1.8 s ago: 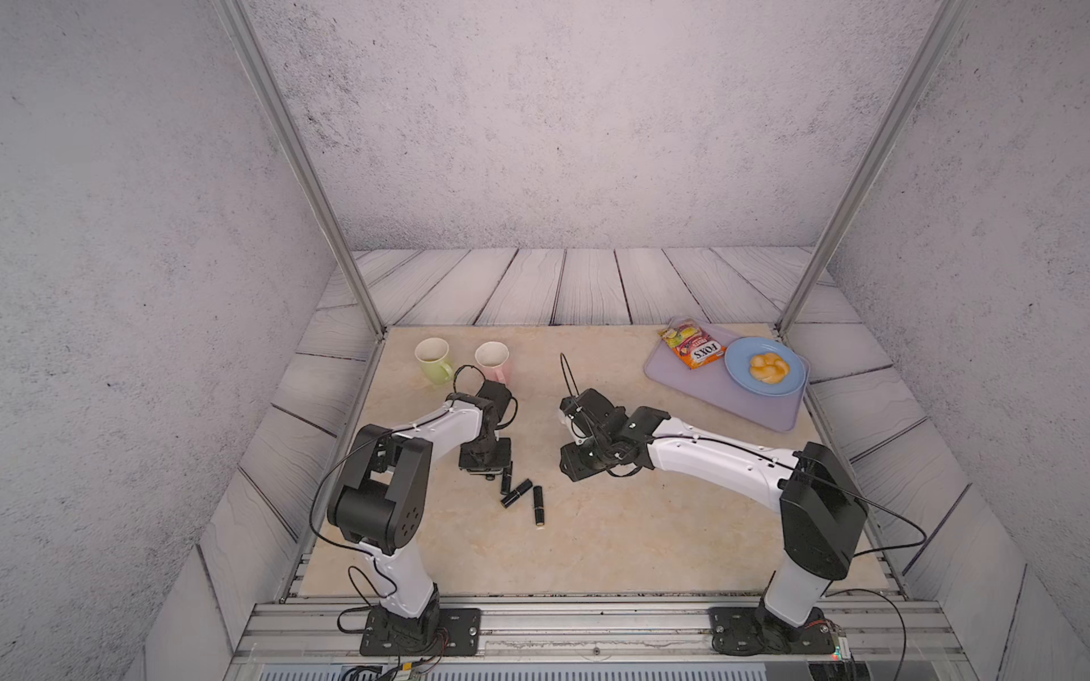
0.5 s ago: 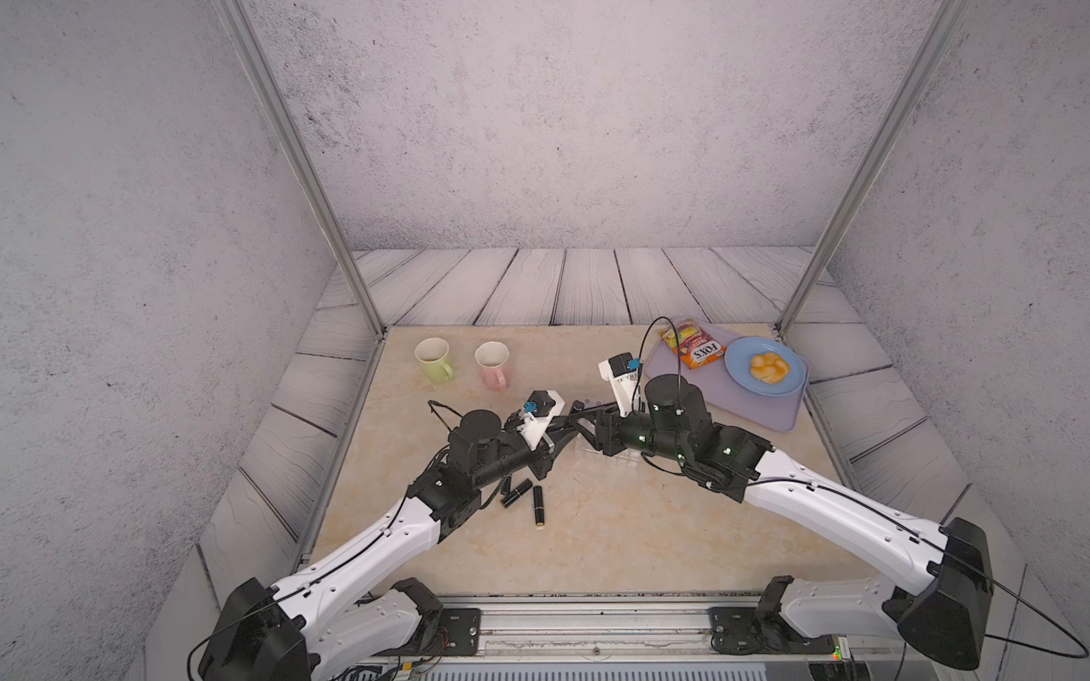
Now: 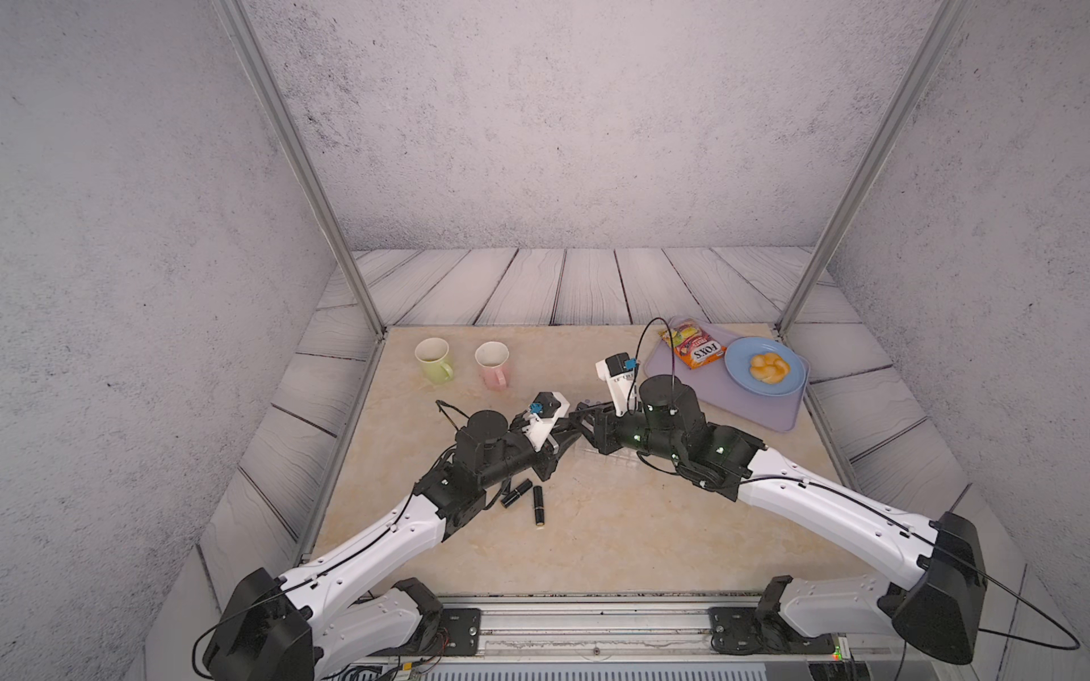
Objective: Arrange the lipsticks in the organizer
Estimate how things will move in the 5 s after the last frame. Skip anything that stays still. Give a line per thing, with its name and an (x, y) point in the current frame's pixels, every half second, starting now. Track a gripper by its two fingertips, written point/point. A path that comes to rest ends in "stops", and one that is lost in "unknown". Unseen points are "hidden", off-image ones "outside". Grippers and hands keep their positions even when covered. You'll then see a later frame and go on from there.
black lipstick: (581, 415) (591, 417) (581, 436) (586, 424) (651, 392) (641, 403) (635, 408) (635, 412) (634, 418) stops
left gripper: (571, 421)/(579, 427) (554, 414)/(582, 434) (516, 412)/(552, 421) (501, 410)/(538, 414) (482, 414)/(519, 415) (482, 414)/(519, 415) (482, 414)/(519, 415) (482, 414)/(519, 415) (481, 414)/(518, 415) (477, 414)/(513, 415) (479, 434)/(511, 436)
right gripper: (576, 417)/(582, 407) (584, 421)/(593, 410) (574, 439)/(581, 429) (579, 426)/(589, 419) (645, 390)/(656, 388) (634, 400)/(646, 400) (628, 404)/(640, 404) (629, 408)/(641, 408) (629, 413)/(644, 413) (625, 417)/(647, 415) (626, 428)/(646, 423)

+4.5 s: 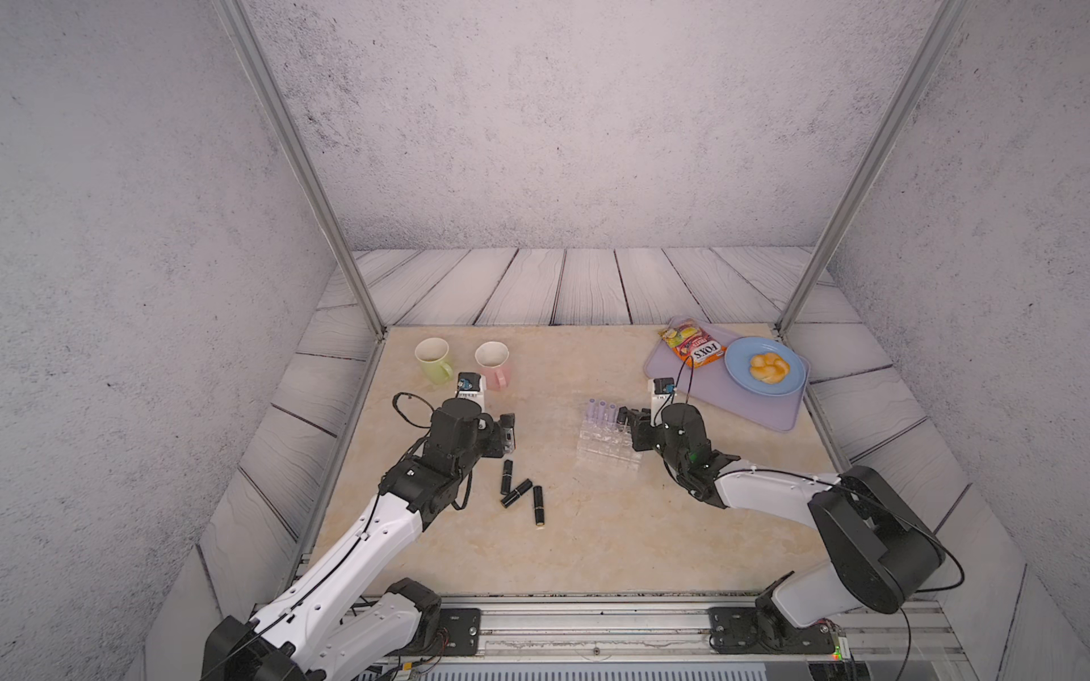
black lipstick: (506, 478) (506, 478) (506, 478) (506, 478) (506, 478) (506, 478) hidden (559, 431) (567, 433) stops
left gripper: (477, 414)/(513, 415) (479, 434)/(511, 436) (481, 455)/(510, 457) (483, 472)/(511, 474) (491, 474)/(515, 475) (501, 475)/(513, 475) (509, 446)/(521, 448) (540, 440)/(550, 445) (559, 439)/(568, 446) stops
right gripper: (625, 417)/(647, 415) (626, 428)/(646, 423) (628, 439)/(645, 430) (628, 447)/(643, 435) (626, 446)/(642, 434) (625, 446)/(642, 434) (618, 443)/(635, 431) (581, 441)/(596, 428) (565, 438)/(577, 424) stops

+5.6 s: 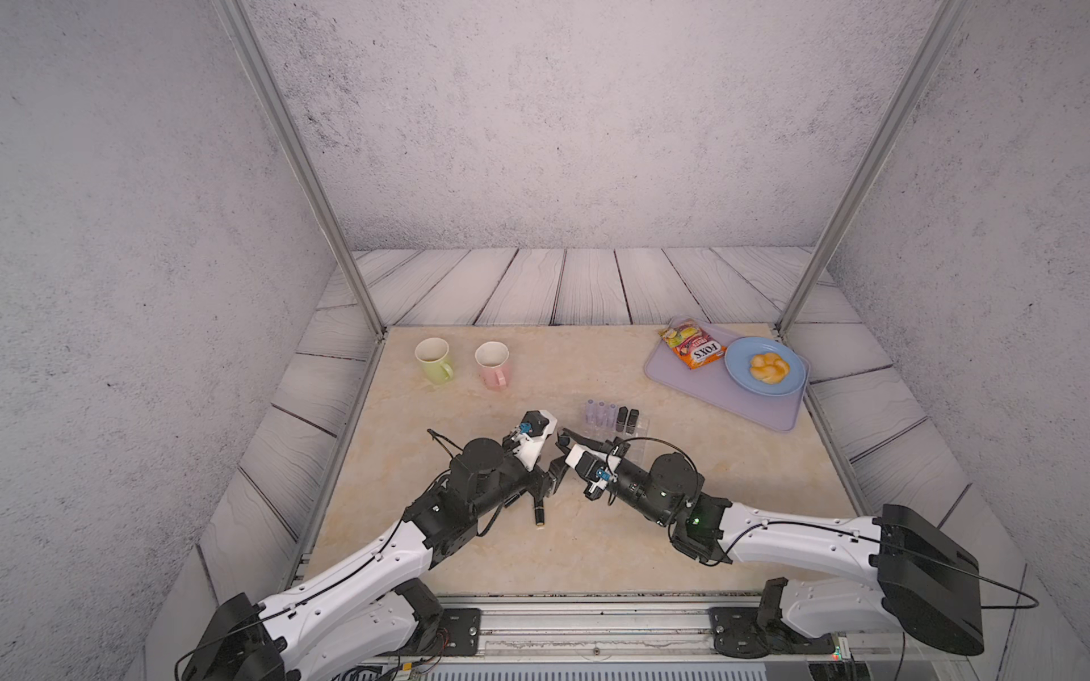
black lipstick: (567, 441) (633, 407) (655, 401) (648, 414) (645, 419) (644, 421) (643, 422) (642, 422) hidden hidden hidden
left gripper: (548, 434)/(572, 456) (517, 427)/(548, 438) (498, 426)/(532, 432) (486, 431)/(520, 435) (480, 435)/(514, 439) (477, 441)/(510, 444) (473, 446)/(506, 449) (478, 465)/(508, 470) (491, 479)/(517, 485) (498, 485)/(523, 489) (504, 487)/(526, 491)
right gripper: (559, 444)/(565, 432) (625, 409)/(635, 402) (649, 401)/(660, 396) (644, 411)/(656, 406) (643, 416)/(655, 409) (646, 417)/(656, 408) (648, 418)/(657, 406) (630, 435)/(639, 421) (602, 453)/(618, 441) stops

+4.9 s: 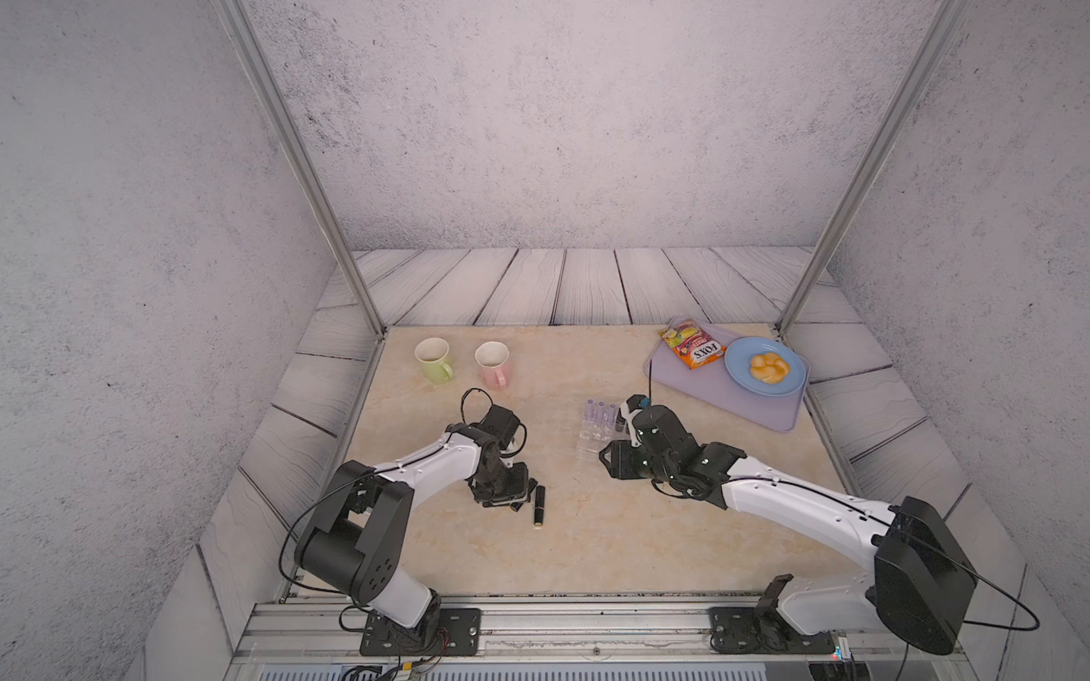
black lipstick: (525, 494) (521, 492) (518, 492) (534, 458) (551, 429) (567, 432) (582, 421) (598, 410) (589, 417) stops
left gripper: (502, 487)/(526, 490) (510, 488)/(526, 492) (513, 487)/(525, 490) (528, 461)/(540, 466) (544, 439)/(556, 445) (560, 441)/(571, 448) (527, 430)/(550, 437) (480, 424)/(517, 425) (480, 431)/(516, 432) stops
right gripper: (599, 455)/(617, 443) (600, 456)/(617, 444) (601, 456)/(617, 444) (577, 452)/(592, 439) (556, 447)/(570, 433) (560, 438)/(569, 424) (577, 421)/(586, 415) (592, 408)/(604, 406) (584, 413)/(596, 412) stops

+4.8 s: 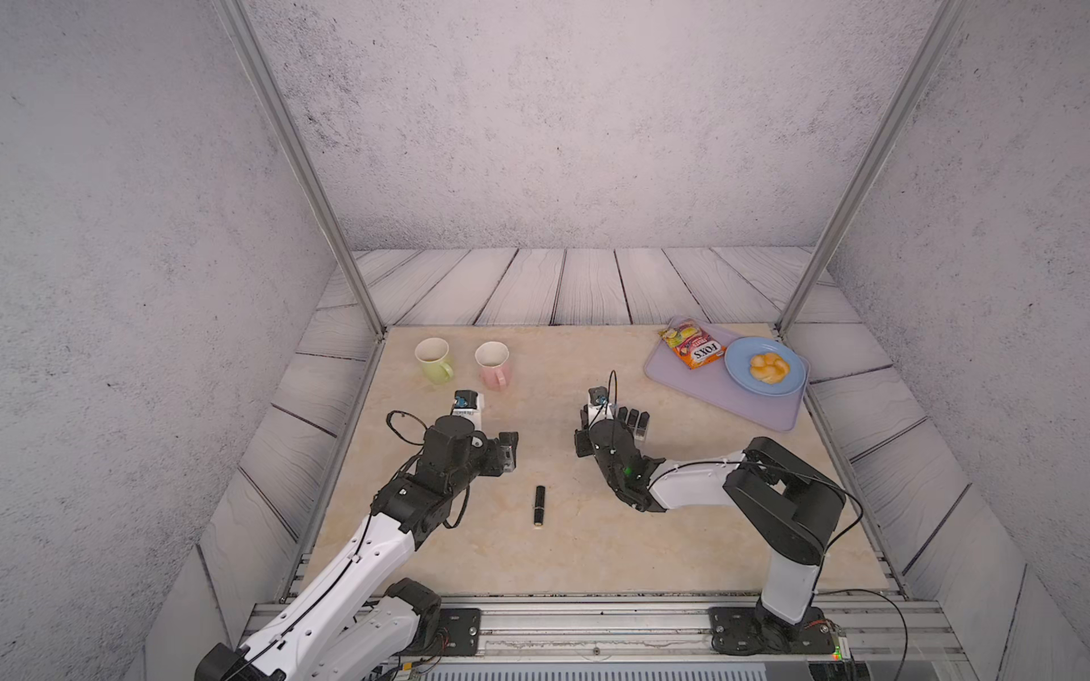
black lipstick: (538, 506) (538, 506) (538, 506) (538, 506) (538, 506) (538, 506) (570, 458) (590, 435) (605, 431) (608, 441) (630, 407)
left gripper: (480, 431)/(516, 432) (483, 447)/(518, 449) (485, 463)/(519, 466) (514, 504)/(542, 507) (526, 506)/(552, 509) (533, 506)/(545, 507) (561, 464)/(571, 471) (579, 443)/(588, 451) (573, 428)/(592, 445) (552, 419)/(581, 438) (521, 415)/(555, 425)
right gripper: (581, 415)/(593, 414) (584, 413)/(599, 411) (588, 410)/(605, 409) (601, 436)/(620, 429) (603, 443)/(622, 434) (603, 443)/(622, 434) (596, 444)/(612, 433) (591, 440)/(602, 429) (597, 433)/(607, 424) (599, 443)/(608, 432) (620, 409)/(631, 404)

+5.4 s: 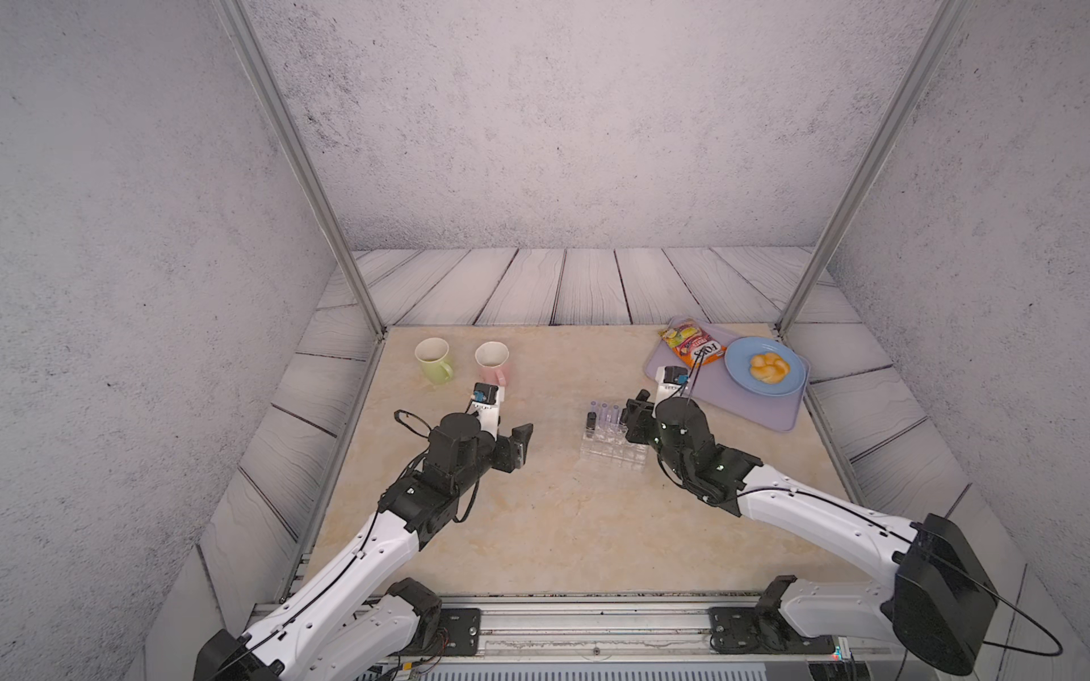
black lipstick: (639, 402) (616, 413) (604, 420) stops
left gripper: (497, 421)/(533, 426) (491, 430)/(527, 434) (489, 435)/(524, 439) (489, 436)/(523, 439) (489, 436)/(523, 439) (475, 430)/(510, 432) (452, 419)/(488, 420) (426, 397)/(462, 396) (410, 410)/(444, 408) (413, 415)/(447, 413) (419, 417)/(453, 414)
right gripper: (630, 403)/(642, 402) (608, 412)/(620, 410) (598, 417)/(609, 416) (597, 420)/(608, 418) (593, 418)/(611, 417) (623, 416)/(643, 409) (677, 414)/(693, 399) (764, 417)/(792, 415) (756, 424)/(790, 424) (735, 426)/(767, 425) (720, 426)/(751, 426)

